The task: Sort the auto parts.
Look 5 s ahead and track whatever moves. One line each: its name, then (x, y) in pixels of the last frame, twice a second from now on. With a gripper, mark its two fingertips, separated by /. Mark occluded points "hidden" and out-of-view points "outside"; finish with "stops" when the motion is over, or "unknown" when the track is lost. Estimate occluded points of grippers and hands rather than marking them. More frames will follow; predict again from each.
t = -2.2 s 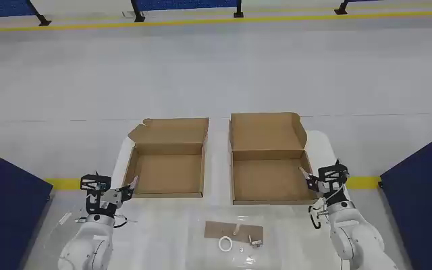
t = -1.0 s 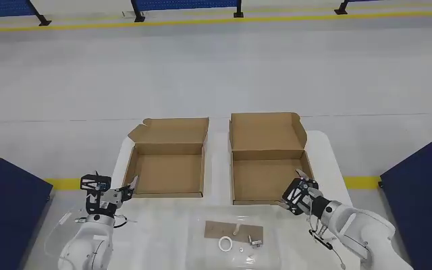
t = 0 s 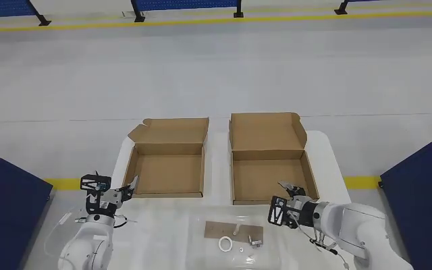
robot's right gripper: (273, 223)/(283, 180) (269, 240)/(270, 195) (265, 246)/(264, 200) (256, 248)/(254, 201) (254, 250)/(252, 203) (257, 259)/(257, 211) (257, 259)/(258, 212) (256, 260)/(258, 213) (255, 262)/(256, 216) (256, 264)/(255, 220) (257, 266)/(256, 222)

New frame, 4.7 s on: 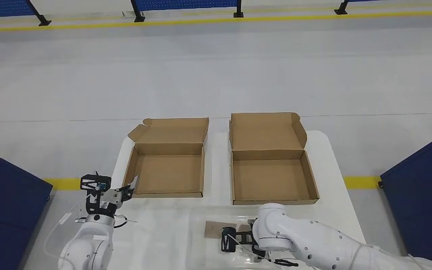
robot's right gripper: (256, 264)/(255, 220) (258, 268)/(255, 224) (257, 266)/(255, 223) (255, 253)/(255, 233) (256, 252)/(256, 236) (256, 247)/(256, 240) (254, 246)/(254, 240) (256, 248)/(256, 241) (257, 254)/(257, 237) (255, 249)/(255, 241) (254, 246)/(254, 241)

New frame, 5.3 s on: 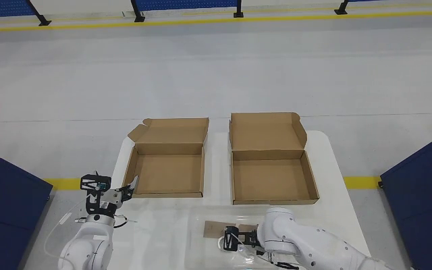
silver metal part with pin: hidden hidden hidden (250, 241) (250, 240) (248, 235) (251, 224) (259, 216) (268, 210) (276, 203) (283, 196)
robot's right gripper: (254, 245)/(254, 240) (248, 241)/(248, 236) (249, 243)/(248, 238) (249, 250)/(248, 244) (249, 250)/(248, 244) (246, 245)/(244, 239) (249, 234)/(248, 228) (254, 226)/(252, 219) (263, 225)/(260, 217) (271, 219)/(267, 211) (283, 211)/(277, 204)

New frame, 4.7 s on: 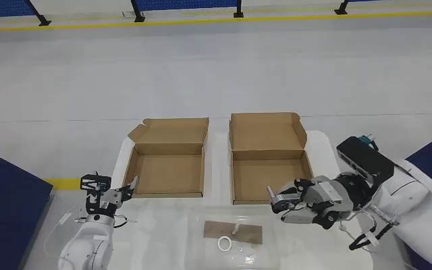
silver metal part with pin: (283, 198) (283, 195) (308, 181) (314, 173) (319, 166) (313, 162) (289, 169) (288, 171) (304, 165) (318, 155) (321, 143)
robot's right gripper: (279, 215)/(274, 207) (282, 211)/(276, 204) (313, 197)/(302, 191) (317, 189)/(306, 184) (333, 180)/(319, 179) (324, 175)/(312, 173) (289, 182)/(281, 178) (285, 185)/(279, 180) (309, 180)/(299, 176) (333, 163)/(320, 163) (337, 149)/(325, 151)

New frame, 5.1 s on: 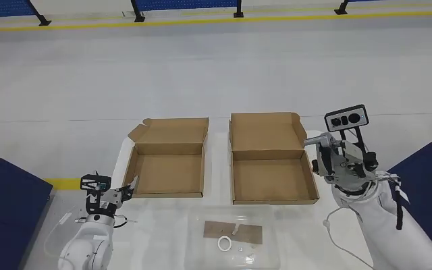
silver metal part with pin: (321, 140) (320, 140) (318, 133) (315, 131) (306, 133) (298, 138) (285, 143) (279, 148) (276, 151) (280, 153) (281, 154)
robot's right gripper: (338, 147)/(326, 149) (337, 145)/(325, 148) (334, 135)/(323, 139) (331, 134)/(320, 137) (308, 142)/(301, 142) (294, 139)/(290, 138) (280, 146)/(279, 144) (271, 150)/(274, 149) (269, 154)/(272, 153) (278, 151)/(282, 150) (277, 151)/(281, 151)

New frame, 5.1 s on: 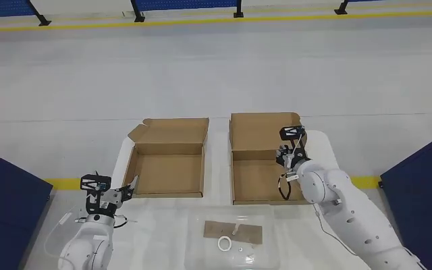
silver metal part with pin: (281, 154) (280, 158) (280, 161) (282, 164) (287, 169) (287, 171) (287, 173) (287, 173) (287, 173) hidden hidden
robot's right gripper: (277, 151)/(281, 151) (277, 157)/(281, 156) (277, 160)/(280, 160) (279, 163)/(283, 163) (284, 169)/(287, 169) (283, 170)/(287, 170) (283, 172)/(287, 172) (283, 173)/(288, 172) (281, 172)/(291, 172) (273, 171)/(300, 171) (268, 170)/(302, 167)

